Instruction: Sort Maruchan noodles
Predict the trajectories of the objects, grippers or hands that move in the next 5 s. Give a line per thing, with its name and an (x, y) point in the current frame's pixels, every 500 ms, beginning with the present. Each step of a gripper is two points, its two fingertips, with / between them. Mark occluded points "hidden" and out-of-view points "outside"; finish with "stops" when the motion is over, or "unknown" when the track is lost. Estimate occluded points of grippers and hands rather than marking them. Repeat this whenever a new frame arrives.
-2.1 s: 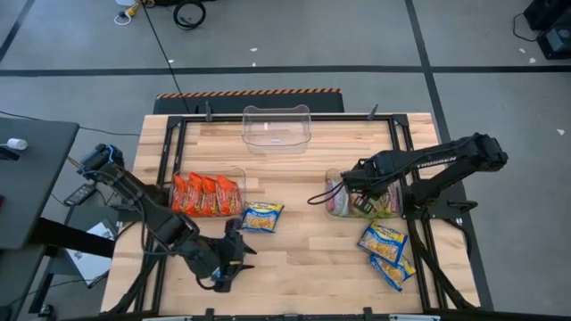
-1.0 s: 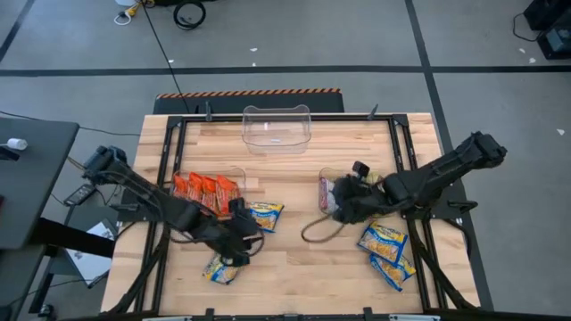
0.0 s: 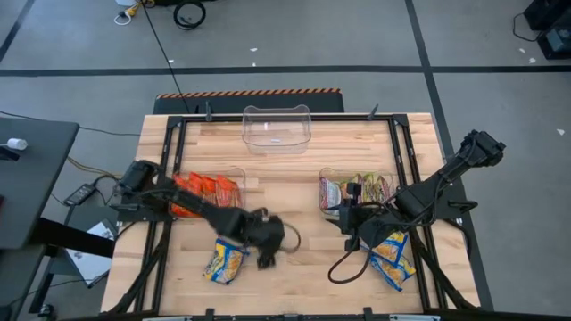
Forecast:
blue Maruchan noodle packet: hidden hidden hidden (261, 237) (261, 233) (261, 230) (260, 229) (262, 216) (267, 182) (271, 148) (263, 135)
robot's left gripper: (275, 236)/(277, 246) (287, 225)/(290, 236) (281, 228)/(284, 237) (286, 232)/(280, 243) (275, 229)/(269, 238) (268, 203)/(270, 213) (267, 206)/(266, 215) (265, 216)/(263, 224) (258, 220)/(258, 220) (273, 156)/(273, 157) (253, 110)/(254, 111)
robot's right gripper: (326, 219)/(327, 210) (326, 190)/(327, 180) (346, 225)/(343, 210) (353, 258)/(350, 241) (342, 270)/(340, 253) (331, 260)/(331, 244) (330, 259)/(330, 243) (329, 258)/(330, 242) (335, 239)/(336, 224) (346, 216)/(346, 200) (357, 206)/(355, 190)

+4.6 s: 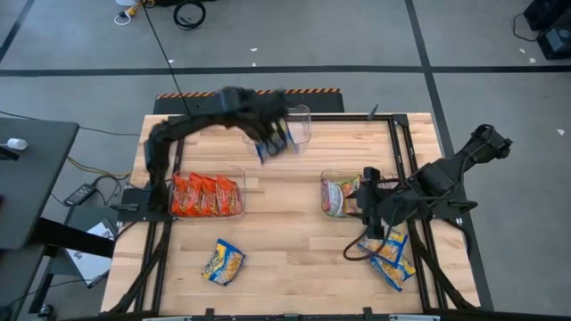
blue Maruchan noodle packet: (272, 141) (261, 133) (252, 128) stops
blue Maruchan noodle packet: (224, 262) (224, 262) (224, 262) (224, 262) (224, 262) hidden (224, 262) (226, 260) (237, 229) (252, 177) (263, 135)
robot's left gripper: (268, 137)/(268, 137) (255, 110)/(256, 110) (248, 124)/(249, 124) (245, 124)/(251, 123) (261, 173)/(266, 178) (220, 270)/(227, 280) (206, 257)/(215, 266) (219, 255)/(225, 261) (225, 269)/(226, 270) (268, 208)/(269, 209) (264, 129)/(265, 129)
robot's right gripper: (347, 215)/(347, 199) (358, 204)/(356, 188) (358, 202)/(357, 186) (364, 209)/(361, 194) (376, 209)/(370, 193) (370, 223)/(365, 207) (366, 245)/(363, 230) (366, 249)/(364, 234) (362, 242)/(360, 227) (357, 225)/(356, 211) (373, 206)/(373, 192)

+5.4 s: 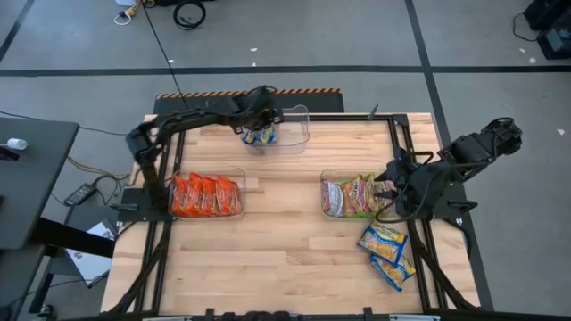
blue Maruchan noodle packet: (383, 242) (383, 242) (383, 242) (383, 242) (382, 242) (348, 257) (329, 264) (319, 268) stops
blue Maruchan noodle packet: (392, 267) (392, 267) (392, 267) (392, 267) (392, 269) (367, 281) (360, 283) stops
robot's left gripper: (267, 123)/(268, 123) (264, 125)/(266, 124) (264, 120)/(272, 119) (272, 128)/(280, 133) (277, 193)/(281, 204) (267, 245)/(270, 257) (293, 258)/(295, 270) (284, 253)/(289, 270) (289, 265)/(300, 270) (298, 265)/(308, 270) (307, 272)/(312, 276)
robot's right gripper: (375, 196)/(374, 182) (374, 194)/(374, 179) (379, 200)/(377, 185) (386, 244)/(382, 230) (394, 259)/(392, 245) (367, 276)/(360, 264) (371, 262)/(362, 251) (329, 245)/(320, 238) (356, 269)/(350, 257) (365, 271)/(359, 258) (367, 267)/(361, 255)

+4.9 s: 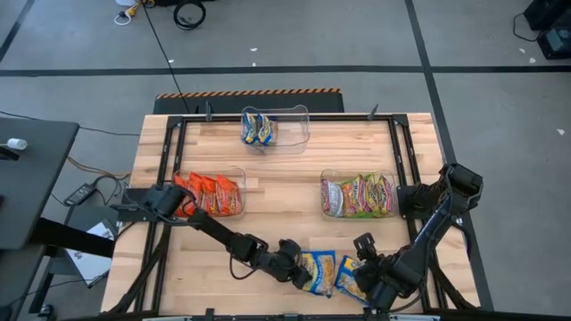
blue Maruchan noodle packet: (317, 273) (319, 268) (294, 191) (279, 135) (276, 129) stops
blue Maruchan noodle packet: (360, 282) (360, 282) (360, 282) (360, 282) (360, 282) (360, 282) (360, 282) (360, 282) (360, 281) (352, 282) (339, 283)
robot's left gripper: (305, 273)/(312, 278) (312, 266)/(312, 267) (291, 195)/(291, 195) (275, 124)/(275, 124) (273, 128)/(274, 128) (272, 128)/(273, 128) (267, 126)/(271, 127) (274, 171)/(276, 175) (269, 220)/(271, 226) (259, 236)/(261, 242) (262, 246)/(266, 253)
robot's right gripper: (366, 269)/(360, 256) (367, 248)/(361, 236) (358, 239)/(355, 226) (350, 208)/(348, 195) (346, 185)/(346, 171) (347, 190)/(346, 176) (351, 204)/(351, 190) (360, 272)/(356, 257) (366, 292)/(363, 279) (386, 285)/(380, 273) (326, 250)/(319, 242)

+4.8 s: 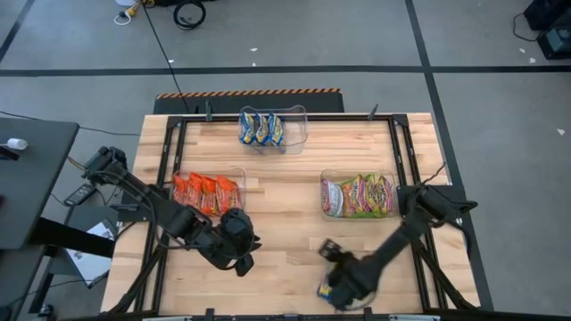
blue Maruchan noodle packet: (342, 284) (335, 280) (315, 270) (306, 266) (310, 265) (313, 260) (307, 243) (288, 172) (288, 126) stops
robot's left gripper: (260, 239)/(262, 245) (278, 274)/(281, 284) (287, 280)/(289, 290) (289, 279)/(294, 285) (296, 269)/(302, 272) (305, 263)/(311, 268) (303, 256)/(304, 256) (285, 171)/(286, 172) (285, 119)/(286, 119) (286, 123)/(286, 124) (280, 130)/(285, 134)
robot's right gripper: (341, 256)/(333, 249) (357, 283)/(352, 270) (345, 289)/(343, 277) (330, 280)/(329, 268) (337, 289)/(336, 277) (330, 278)/(329, 266) (338, 280)/(336, 268) (334, 260)/(333, 247) (331, 217)/(330, 205) (334, 205)/(335, 194) (326, 209)/(325, 197)

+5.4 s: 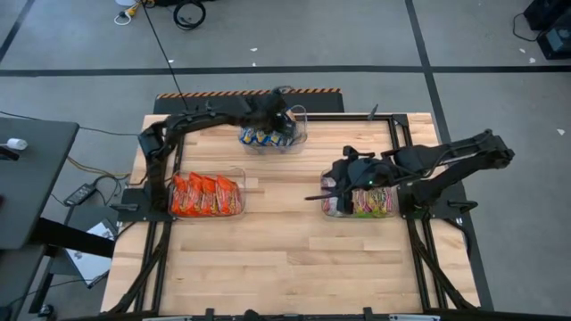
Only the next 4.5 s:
robot's left gripper: (277, 128)/(284, 130) (284, 132)/(295, 130) (287, 132)/(296, 130) (287, 131)/(295, 130) (286, 122)/(286, 122) (286, 120)/(286, 120) (285, 125)/(285, 125) (281, 123)/(282, 123) (283, 114)/(290, 115) (286, 124)/(295, 124)
robot's right gripper: (322, 189)/(323, 178) (322, 188)/(324, 177) (323, 187)/(324, 175) (322, 186)/(324, 175) (323, 186)/(324, 175) (322, 186)/(324, 175) (321, 182)/(324, 171) (319, 176)/(322, 166) (319, 166)/(321, 156) (321, 159)/(322, 148)

